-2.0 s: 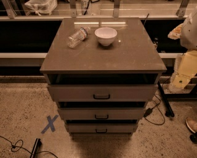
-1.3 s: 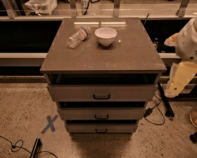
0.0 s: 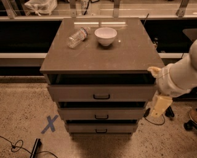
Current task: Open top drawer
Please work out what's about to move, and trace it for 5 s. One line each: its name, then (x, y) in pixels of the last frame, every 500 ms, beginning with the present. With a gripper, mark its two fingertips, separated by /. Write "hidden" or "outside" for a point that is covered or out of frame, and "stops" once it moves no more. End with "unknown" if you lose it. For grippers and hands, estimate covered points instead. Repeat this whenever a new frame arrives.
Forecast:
robot gripper with yellow fingers: (148, 69)/(153, 116) (136, 74)/(138, 119) (133, 77)/(134, 119) (133, 80)/(134, 120) (131, 80)/(135, 120) (133, 79)/(135, 117) (131, 79)/(134, 111) (129, 79)/(131, 110) (129, 81)/(131, 109) (129, 83)/(132, 111) (130, 85)/(133, 115)

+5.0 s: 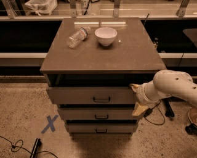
grey drawer with black handle: (102, 89) (102, 93) (102, 98) (102, 100) stops
robot gripper with yellow fingers: (130, 85)/(133, 115) (133, 91)/(138, 124) (137, 99)/(146, 134) (142, 102)/(151, 141) (146, 106)/(155, 149) (144, 102)/(156, 150) (141, 99)/(153, 146) (136, 96)/(148, 130) (134, 98)/(137, 110) (131, 94)/(133, 102) (128, 94)/(130, 96)

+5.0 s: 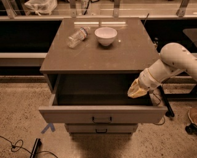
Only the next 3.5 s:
grey drawer with black handle: (102, 100) (102, 100) (102, 100) (103, 101) (103, 104) (103, 106) (103, 108) (103, 108)
robot gripper with yellow fingers: (128, 94)/(130, 96) (127, 97)/(128, 99) (125, 100)/(127, 102) (124, 103)/(126, 106) (124, 107)/(126, 111) (125, 111)/(126, 115) (124, 113)/(126, 118) (128, 106)/(130, 110)

